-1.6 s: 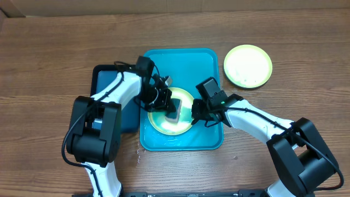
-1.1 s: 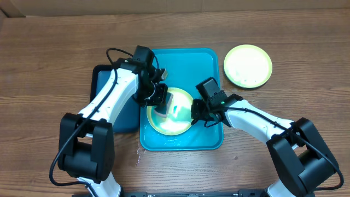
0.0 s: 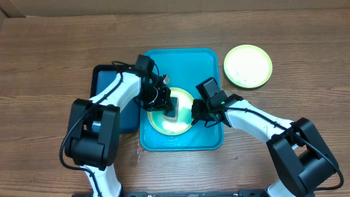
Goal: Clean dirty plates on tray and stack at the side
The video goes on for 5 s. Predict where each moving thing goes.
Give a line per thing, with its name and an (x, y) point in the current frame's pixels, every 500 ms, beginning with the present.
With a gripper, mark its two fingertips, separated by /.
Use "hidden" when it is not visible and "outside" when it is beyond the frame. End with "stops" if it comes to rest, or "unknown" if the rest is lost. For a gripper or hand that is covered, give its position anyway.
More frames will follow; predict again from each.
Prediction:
green and pink sponge: (172, 108) (165, 108) (161, 108) (161, 110) (161, 111) (162, 108) (167, 100) (167, 97) (162, 104) (168, 101) (173, 98)
robot's left gripper: (173, 107)/(173, 107) (162, 101)/(162, 101) (158, 109)/(165, 109) (158, 114)/(165, 114) (157, 114)/(161, 114) (160, 113)/(160, 113) (167, 106)/(167, 106) (165, 100)/(165, 100) (158, 109)/(158, 109) (169, 114)/(169, 114) (169, 101)/(169, 101)

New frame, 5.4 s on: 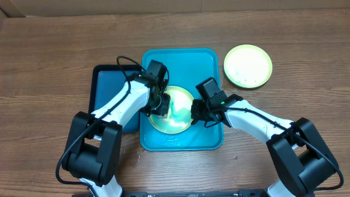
yellow-green plate: (171, 109) (171, 109) (171, 109) (171, 109) (171, 109) (171, 109) (171, 109) (171, 109) (171, 107) (174, 99) (152, 85)
green and pink sponge: (163, 106) (176, 107) (140, 95) (110, 105) (109, 113) stops
robot's left gripper: (161, 111)/(161, 111) (177, 113)/(177, 113) (141, 100)/(141, 100) (109, 107)/(109, 107) (100, 118)/(116, 114) (78, 96)/(105, 83) (54, 102)/(80, 83) stops
robot's right gripper: (195, 113)/(196, 113) (195, 113)/(196, 113) (195, 113)/(196, 113) (195, 113)/(196, 113) (195, 113)/(196, 113) (193, 113)/(197, 113) (191, 108)/(197, 108) (194, 106)/(197, 106) (195, 106)/(195, 106) (201, 105)/(201, 105) (180, 83)/(180, 83)

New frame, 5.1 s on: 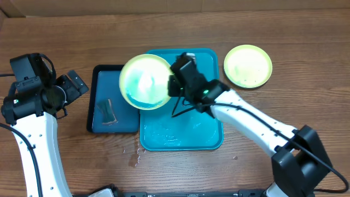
yellow-green plate: (147, 82) (121, 86) (110, 72) (102, 63) (97, 54) (93, 52) (88, 52) (90, 52) (95, 55) (101, 63) (108, 71)
robot's right gripper: (174, 82)/(174, 82) (149, 84)/(149, 84) (139, 67)/(139, 67) (132, 55)/(132, 55) (129, 46)/(130, 46) (124, 53)/(124, 52) (123, 47)/(123, 47) (127, 45)/(127, 45) (124, 46)/(124, 46) (125, 46)/(125, 46) (131, 62)/(131, 62)

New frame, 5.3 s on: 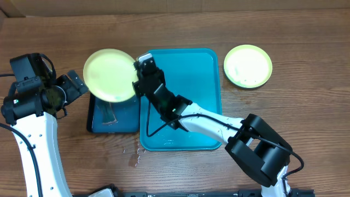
yellow-green plate: (112, 76) (149, 52) (206, 53) (243, 63) (248, 66) (248, 66) (248, 66) (246, 74) (244, 79) stops
yellow-green plate: (248, 66) (248, 66) (248, 66) (248, 66) (248, 66) (248, 66) (248, 66) (246, 75) (244, 80) stops
robot's right gripper: (140, 66)/(140, 66) (175, 50)/(176, 50) (232, 60)/(232, 60) (265, 78)/(265, 78) (263, 76)/(270, 83) (262, 80)/(271, 89) (250, 87)/(262, 98) (236, 93)/(250, 103) (233, 98)/(249, 108) (234, 96)/(252, 106) (233, 77)/(258, 79)

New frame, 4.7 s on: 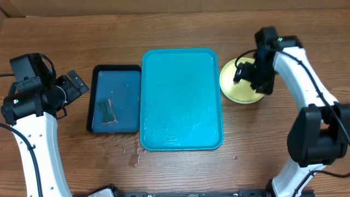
robot's right gripper: (235, 84)/(256, 92) (232, 75)/(258, 75) (232, 74)/(257, 74) (233, 74)/(258, 73) (249, 60)/(280, 57) (268, 70)/(306, 63) (293, 110)/(340, 100) (284, 133)/(326, 127) (274, 114)/(316, 104) (261, 107)/(291, 102) (257, 111)/(286, 110)

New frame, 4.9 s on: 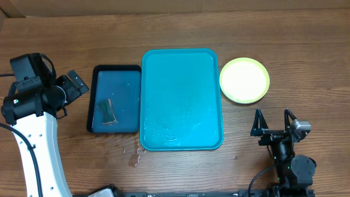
robot's left gripper: (55, 103)/(80, 84) (55, 103)/(80, 84) (55, 103)/(80, 84) (55, 103)/(80, 84) (61, 100)/(87, 82) (68, 95)/(98, 80) (55, 113)/(90, 98) (78, 137)/(108, 125) (83, 119)/(112, 114) (74, 108)/(105, 109) (84, 118)/(109, 109)

